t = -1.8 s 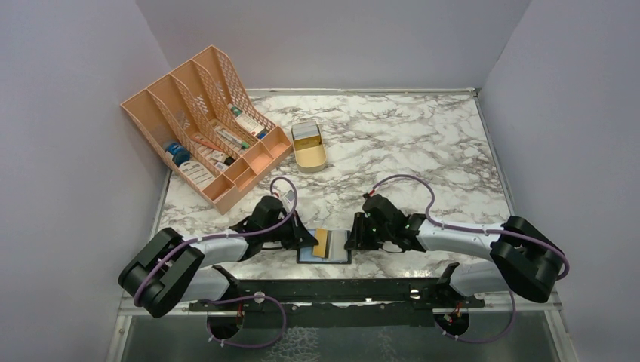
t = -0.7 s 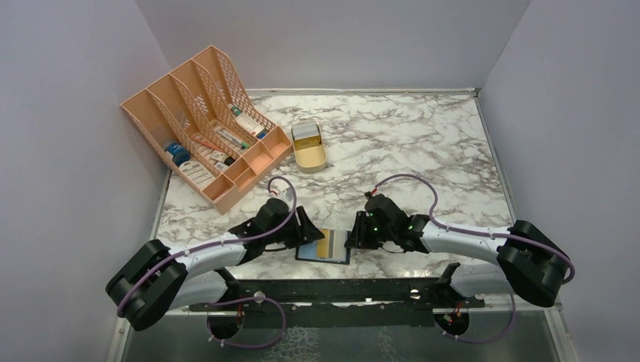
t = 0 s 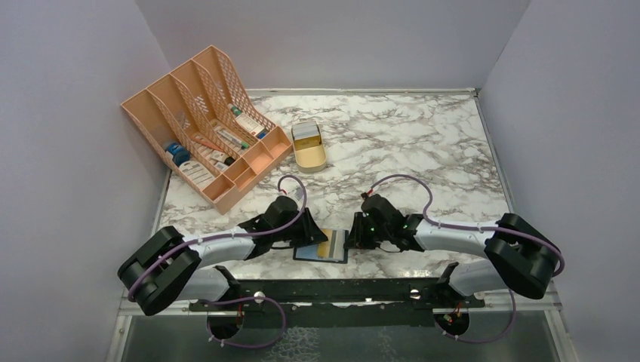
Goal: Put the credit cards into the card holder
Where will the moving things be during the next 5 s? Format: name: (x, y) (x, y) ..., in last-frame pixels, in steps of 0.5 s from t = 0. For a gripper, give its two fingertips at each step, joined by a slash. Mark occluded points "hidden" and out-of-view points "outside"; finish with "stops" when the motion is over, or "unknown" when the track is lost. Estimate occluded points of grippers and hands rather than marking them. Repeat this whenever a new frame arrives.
robot's left gripper: (323, 240)/(327, 238) (327, 241)/(335, 238) (313, 237)/(313, 237) (316, 239)/(316, 239) (323, 242)/(323, 242) (319, 233)/(324, 233) (310, 160)/(326, 167) (308, 135)/(318, 147) (300, 131)/(308, 143) (300, 133)/(306, 143) (300, 128)/(306, 137)
robot's right gripper: (345, 245)/(349, 245) (345, 244)/(348, 245) (345, 244)/(348, 245) (344, 244)/(348, 244) (343, 244)/(347, 244) (345, 237)/(352, 238) (348, 227)/(356, 225) (350, 224)/(358, 222) stops

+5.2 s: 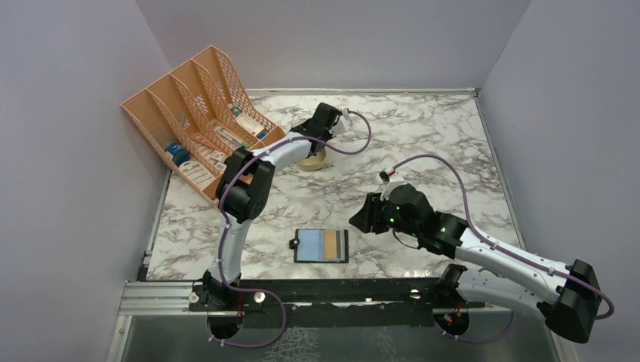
gold credit card: hidden hidden hidden (322, 127) (326, 184) (326, 220) (326, 224) (327, 225) (328, 232) (327, 240) (326, 239)
robot's left gripper: (301, 128)/(305, 136) (303, 133)/(303, 134) (305, 132)/(305, 132) (318, 134)/(318, 134) (324, 191)/(324, 191) (322, 219)/(322, 219) (322, 223)/(322, 223) (321, 224)/(323, 226) (300, 211)/(310, 212) (286, 230)/(298, 228) (286, 237)/(295, 234)
robot's right gripper: (351, 219)/(360, 218) (351, 219)/(360, 218) (351, 218)/(360, 217) (348, 217)/(355, 216) (342, 211)/(348, 210) (336, 213)/(343, 211) (334, 215)/(337, 214) (334, 215)/(334, 215) (333, 224)/(334, 223) stops

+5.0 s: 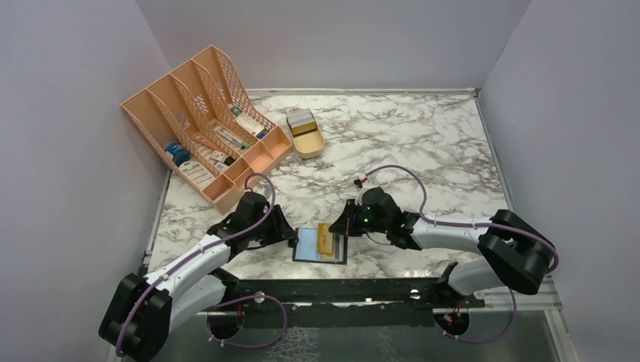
black card holder: (320, 246) (323, 246) (325, 247) (329, 248) stops
gold card with dark stripe: (331, 246) (334, 246) (336, 246) (340, 247) (341, 247) stops
gold credit card: (326, 239) (331, 238) (333, 239) (337, 232) (339, 236) (337, 241) (336, 245) (333, 247) stops
robot's left gripper: (286, 237)/(295, 234) (293, 238)/(297, 236) (298, 240)/(301, 239) (302, 240)/(303, 239) (304, 239)/(307, 238) (302, 242)/(305, 241) (302, 242)/(305, 241) (302, 242)/(305, 241) (303, 242)/(305, 241) (299, 242)/(305, 240) (297, 247)/(303, 245)
robot's right gripper: (330, 227)/(332, 227) (337, 228)/(338, 228) (339, 228)/(340, 229) (344, 220)/(345, 220) (347, 230)/(347, 230) (342, 232)/(343, 232) (342, 237)/(343, 237) (338, 240)/(339, 240) (332, 239)/(335, 240) (331, 238)/(341, 241) (332, 242)/(342, 245)

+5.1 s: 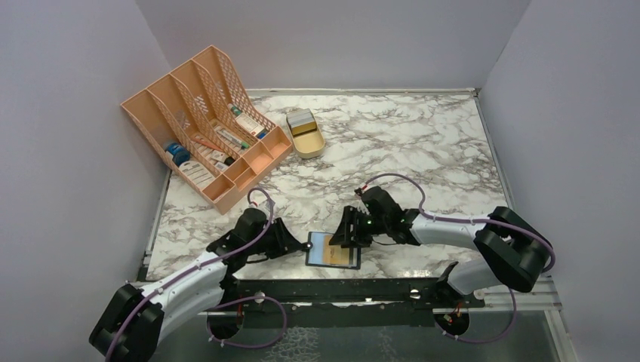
black card holder: (333, 250) (333, 250) (333, 249) (332, 247) (332, 245) (332, 244) (331, 241) (331, 241) stops
gold card with dark stripe: (344, 251) (344, 251) (344, 250) (343, 247) (342, 245) (342, 243) (342, 240) (342, 240) (340, 240) stops
gold credit card: (332, 250) (328, 249) (325, 248) (323, 246) (321, 244) (320, 243) (321, 240) stops
robot's left gripper: (297, 248)/(303, 246) (301, 245)/(305, 243) (302, 244)/(306, 242) (302, 244)/(306, 242) (303, 245)/(306, 243) (305, 233)/(311, 231) (302, 244)/(312, 243) (300, 244)/(307, 243) (294, 242)/(298, 242) (302, 245)/(306, 244) (304, 245)/(308, 244)
robot's right gripper: (331, 242)/(342, 245) (326, 239)/(338, 243) (324, 236)/(336, 240) (322, 242)/(335, 246) (317, 240)/(328, 242) (318, 236)/(331, 234) (331, 241)/(349, 240) (339, 241)/(359, 240) (339, 241)/(361, 241) (333, 239)/(353, 241) (333, 237)/(351, 240)

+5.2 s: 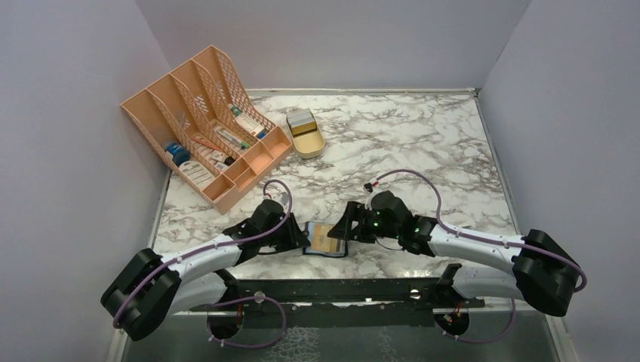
robot's left gripper: (306, 244)/(310, 243) (312, 243)/(316, 242) (310, 240)/(315, 238) (305, 236)/(312, 235) (311, 233)/(318, 231) (315, 237)/(322, 234) (310, 212)/(316, 216) (314, 220)/(314, 233) (314, 233)/(313, 243) (316, 232)/(316, 240) (318, 228)/(318, 228)
robot's right gripper: (329, 234)/(345, 237) (316, 234)/(331, 237) (318, 232)/(326, 233) (323, 237)/(329, 237) (325, 236)/(332, 236) (326, 235)/(337, 235) stops

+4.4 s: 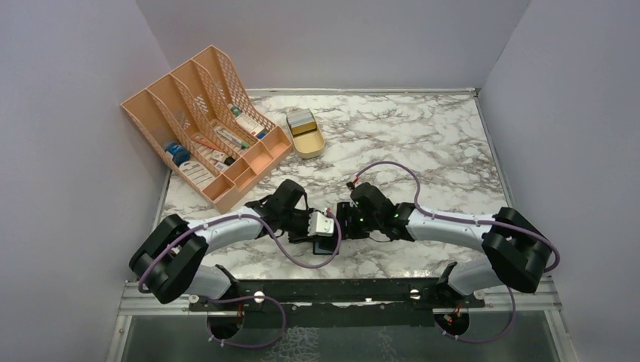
black card holder: (326, 236) (323, 232) (320, 231) (317, 231) stops
robot's left gripper: (316, 232)/(316, 240) (317, 230)/(317, 230) (318, 227)/(318, 227) (319, 226)/(319, 226) (316, 216)/(317, 225) (299, 183)/(305, 187) (297, 211)/(299, 211) (293, 226)/(295, 226) (301, 226)/(302, 226) (298, 223)/(299, 223) (300, 213)/(301, 213)
robot's right gripper: (330, 237)/(341, 236) (330, 234)/(341, 234) (330, 233)/(341, 233) (322, 230)/(333, 230) (318, 230)/(329, 230) (316, 229)/(327, 229) (314, 226)/(328, 225) (315, 227)/(327, 226) (321, 229)/(331, 228) (311, 230)/(316, 231) (304, 228)/(309, 229)

